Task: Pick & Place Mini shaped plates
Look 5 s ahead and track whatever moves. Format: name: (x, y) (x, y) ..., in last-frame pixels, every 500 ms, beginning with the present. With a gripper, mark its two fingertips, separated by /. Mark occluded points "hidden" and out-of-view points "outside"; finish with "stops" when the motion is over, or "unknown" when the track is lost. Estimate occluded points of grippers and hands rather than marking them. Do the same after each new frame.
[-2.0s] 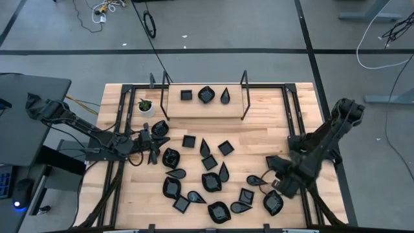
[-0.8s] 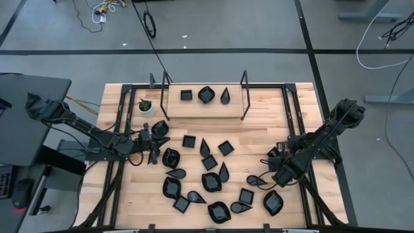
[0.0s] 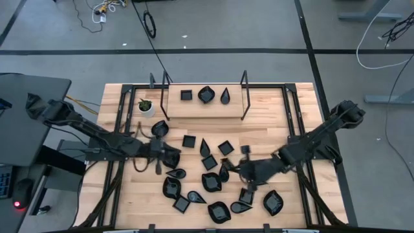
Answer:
black square plate: (228, 164) (214, 162) (213, 163) (212, 163) (210, 166) (203, 149) (193, 110) (188, 97) (186, 95) stops
robot's left gripper: (183, 153)/(183, 153) (209, 163)/(206, 171) (213, 165)/(211, 171) (212, 165)/(211, 166) (208, 173)/(208, 173) (201, 155)/(201, 155) (193, 108)/(193, 108) (189, 97)/(189, 98) stops
robot's right gripper: (229, 170)/(229, 170) (216, 168)/(216, 168) (216, 168)/(216, 168) (216, 169)/(216, 168) (216, 170)/(215, 166) (221, 176)/(220, 167) (219, 178)/(218, 173) stops

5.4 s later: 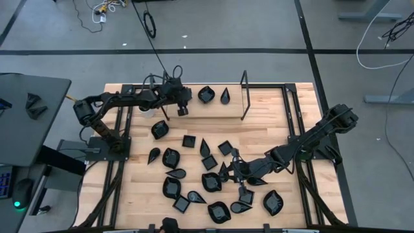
robot's left gripper: (189, 94)/(191, 99) (189, 96)/(189, 96) (203, 114)/(203, 115) (184, 147)/(184, 147) (158, 149)/(159, 149) (156, 144)/(156, 145) stops
robot's right gripper: (219, 177)/(218, 174) (218, 177)/(218, 174) (218, 173)/(217, 170) (216, 166)/(217, 163) (212, 152)/(213, 149) (202, 157)/(204, 152) (193, 166)/(195, 159) (215, 180)/(216, 173) (210, 178)/(211, 172) (211, 178)/(211, 175) (211, 177)/(211, 177)

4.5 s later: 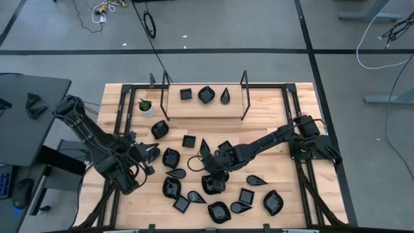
black leaf-shaped plate: (211, 184) (210, 184) (210, 184) (209, 185) (209, 186) (208, 151) (208, 117) (207, 89) (206, 92) stops
robot's right gripper: (211, 178)/(211, 175) (211, 177)/(211, 177) (210, 177)/(211, 175) (210, 179)/(212, 174) (209, 179)/(209, 177) (206, 175)/(206, 175) (202, 114)/(202, 114) (214, 86)/(214, 86) (213, 89)/(213, 89) stops

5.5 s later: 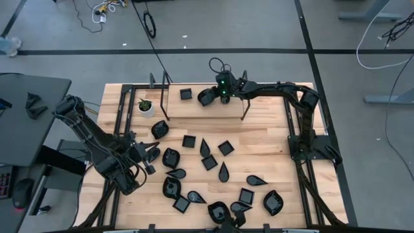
black teardrop plate: (224, 173) (224, 173) (224, 173) (224, 173) (224, 173) (224, 173) (224, 173) (224, 173) (224, 173) (220, 159) (216, 121)
robot's right gripper: (209, 91)/(213, 90) (199, 99)/(202, 96) (202, 111)/(202, 110) (206, 105)/(206, 105) (202, 111)/(202, 111) (207, 152)/(207, 152) (226, 170)/(229, 165) (224, 170)/(227, 166) (224, 168)/(224, 168) (221, 160)/(221, 160) (212, 104)/(212, 104)

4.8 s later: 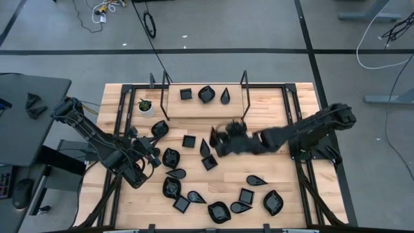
black teardrop plate: (214, 138) (218, 96) (224, 96) (226, 96) (228, 96) stops
robot's right gripper: (216, 131)/(216, 131) (218, 87)/(218, 87) (223, 88)/(223, 88) (223, 89)/(223, 89) (228, 90)/(228, 90) (230, 90)/(230, 90) (230, 90)/(231, 90) (224, 91)/(225, 90) (208, 102)/(209, 101) (215, 150)/(216, 149) (228, 154)/(229, 149)

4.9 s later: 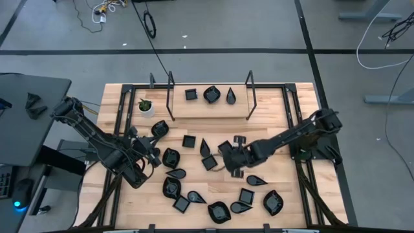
black square plate: (226, 148) (222, 145) (218, 141) (214, 138) (210, 132) (206, 128) (206, 128) (205, 128) (205, 129) (204, 132) (213, 137)
robot's left gripper: (161, 135)/(162, 136) (162, 133)/(162, 134) (162, 134)/(162, 134) (172, 137)/(172, 138) (195, 141)/(197, 145) (204, 142)/(205, 148) (208, 135)/(208, 139) (207, 133)/(207, 135) (207, 134)/(207, 134) (206, 139)/(206, 139) (205, 144)/(205, 144)
robot's right gripper: (229, 158)/(230, 154) (228, 145)/(231, 141) (228, 147)/(229, 145) (217, 135)/(217, 135) (212, 125)/(212, 125) (211, 126)/(211, 126) (211, 126)/(211, 126) (210, 127)/(211, 126) (210, 127)/(210, 127) (209, 131)/(209, 131) (207, 138)/(211, 133)

